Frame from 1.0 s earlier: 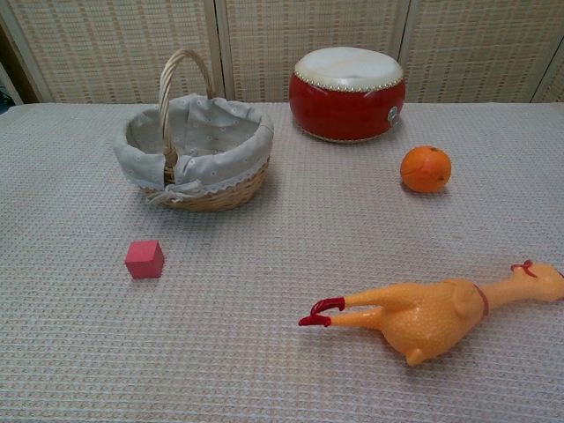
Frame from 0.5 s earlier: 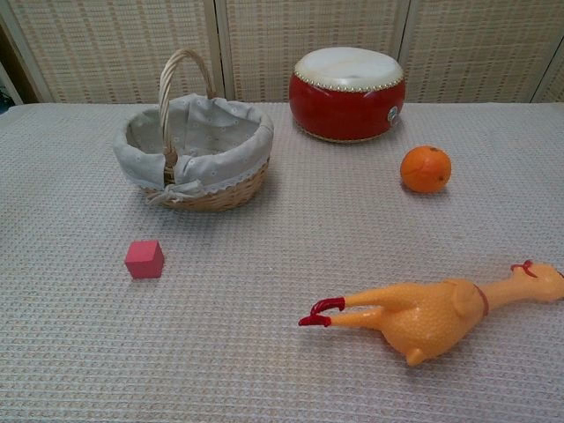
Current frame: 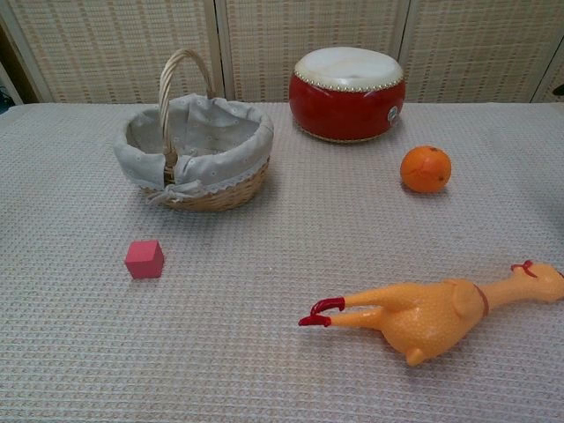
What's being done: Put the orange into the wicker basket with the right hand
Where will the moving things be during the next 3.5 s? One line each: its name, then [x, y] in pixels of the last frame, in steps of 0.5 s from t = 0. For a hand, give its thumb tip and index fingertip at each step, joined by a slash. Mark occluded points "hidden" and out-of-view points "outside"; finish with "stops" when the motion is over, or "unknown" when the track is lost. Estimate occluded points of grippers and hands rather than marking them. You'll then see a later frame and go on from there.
orange: [426, 169] [426, 169] [418, 172] [382, 138] [312, 101] [236, 108] [193, 154] [201, 163]
right robot hand: outside [442, 185]/[438, 115] [410, 186]/[413, 126] [363, 150]/[370, 98] [290, 114]/[297, 67] [213, 125]/[219, 81] [217, 130]/[228, 47] [342, 115]/[327, 12]

